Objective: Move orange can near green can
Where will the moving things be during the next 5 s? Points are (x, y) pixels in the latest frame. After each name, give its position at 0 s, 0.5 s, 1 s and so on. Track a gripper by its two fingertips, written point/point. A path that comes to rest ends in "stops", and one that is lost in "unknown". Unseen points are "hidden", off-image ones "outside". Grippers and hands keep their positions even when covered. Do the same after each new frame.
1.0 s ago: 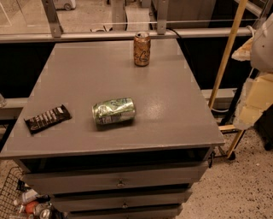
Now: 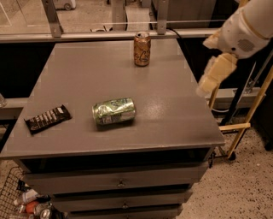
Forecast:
robot gripper: (199, 93)/(204, 43) (186, 84)/(197, 39) (173, 74)/(191, 35) (155, 68)/(179, 34) (136, 64)/(161, 36) (125, 59)/(148, 36) (119, 54)/(141, 34) (124, 48)/(138, 35) (130, 42)/(141, 31) (130, 41)/(141, 28) (127, 49)/(137, 32)

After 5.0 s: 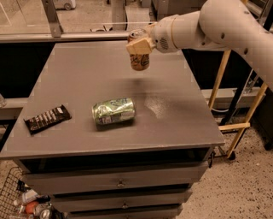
orange can: (139, 50) (135, 59) (135, 71) (135, 81) (134, 81) (131, 81) (129, 80) (128, 82) (126, 83) (125, 83) (124, 85)
robot gripper: (127, 49)/(137, 32) (123, 59)/(133, 39) (123, 72)/(131, 51) (124, 83)/(130, 61) (122, 83)/(128, 61) (120, 83)/(126, 61) (118, 83)/(124, 61) (116, 84)/(122, 62) (115, 85)/(120, 63) (114, 86)/(119, 64) (112, 91)/(116, 63)

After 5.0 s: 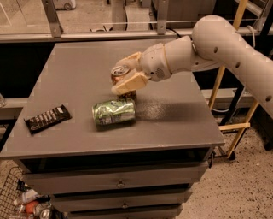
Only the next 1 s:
robot gripper: (112, 91)/(116, 63) (118, 101)/(123, 55) (122, 101)/(127, 53)

